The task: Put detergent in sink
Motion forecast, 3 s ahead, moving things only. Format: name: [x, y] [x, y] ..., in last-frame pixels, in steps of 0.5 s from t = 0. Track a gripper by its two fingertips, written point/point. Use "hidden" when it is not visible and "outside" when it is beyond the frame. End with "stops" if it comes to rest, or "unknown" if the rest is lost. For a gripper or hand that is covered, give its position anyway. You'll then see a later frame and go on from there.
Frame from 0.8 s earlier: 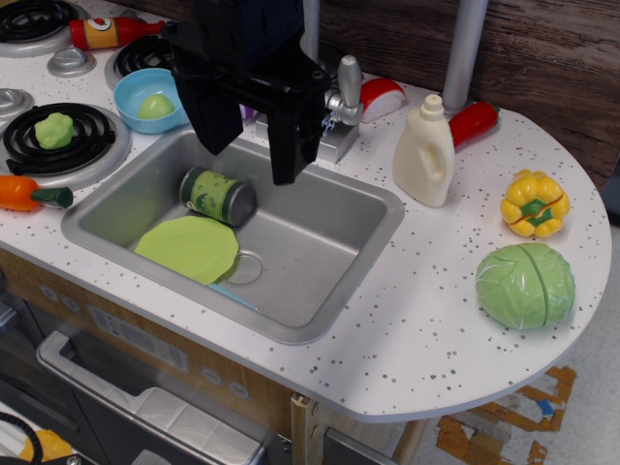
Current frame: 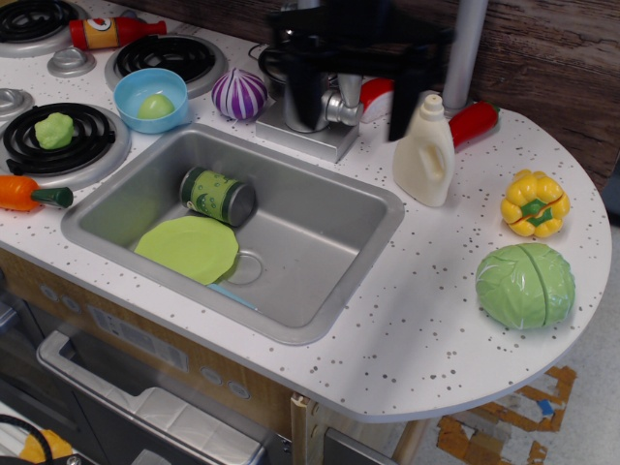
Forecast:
cream detergent bottle: [424, 155] [424, 155] [424, 155] [424, 155] [425, 149] [401, 139] [351, 149]
black robot gripper: [308, 126]/[397, 138] [376, 116]/[455, 117] [402, 123]/[472, 120] [398, 122]/[460, 117] [404, 138]/[454, 128] [385, 134]/[430, 126] [332, 138]/[380, 135]

